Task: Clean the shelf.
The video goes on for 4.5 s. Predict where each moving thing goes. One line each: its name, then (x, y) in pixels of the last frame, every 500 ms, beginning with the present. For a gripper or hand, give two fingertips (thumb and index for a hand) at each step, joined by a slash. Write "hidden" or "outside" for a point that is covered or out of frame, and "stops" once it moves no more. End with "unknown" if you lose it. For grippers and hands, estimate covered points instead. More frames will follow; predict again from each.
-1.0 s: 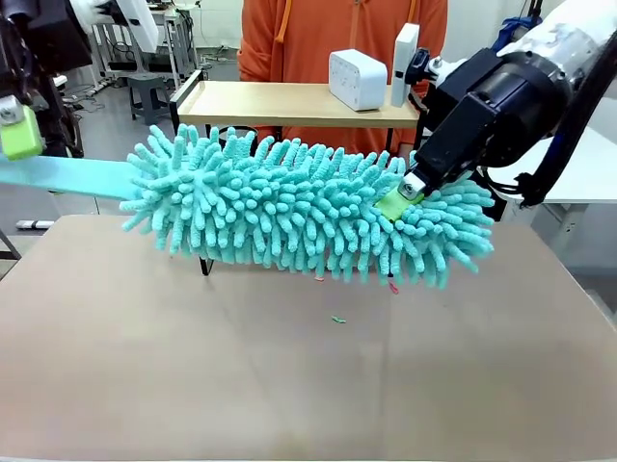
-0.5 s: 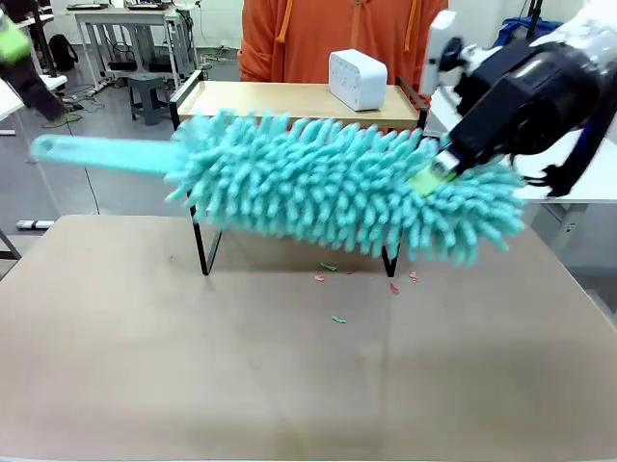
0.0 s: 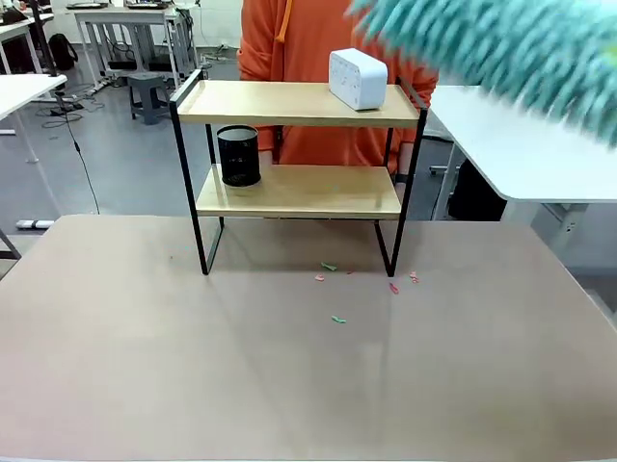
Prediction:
turquoise microfiber duster: (496, 46) (600, 31) (569, 123) (562, 146) (558, 154) (555, 151) (524, 124) (447, 47) (394, 48) (340, 50)
hand on the right: outside outside outside (517, 118)/(501, 142) (513, 118)/(501, 135) (508, 116)/(499, 129) (483, 109)/(475, 121) (427, 95)/(420, 107) (390, 109)/(384, 121) (354, 123)/(348, 135)
robot's left gripper: outside (23, 13)/(53, 81) (1, 8)/(32, 77) (2, 8)/(33, 76) (2, 8)/(33, 76) (2, 8)/(33, 76) (2, 8)/(33, 76) (24, 25)/(53, 92) (127, 137)/(137, 193) (122, 127)/(133, 183)
robot's right gripper: (577, 86)/(589, 71) outside (595, 146)/(600, 136) (575, 171)/(579, 161) (578, 168)/(582, 159) (576, 190)/(597, 140) (575, 188)/(594, 141) (542, 183)/(564, 124) (440, 166)/(454, 103) (456, 159)/(475, 95)

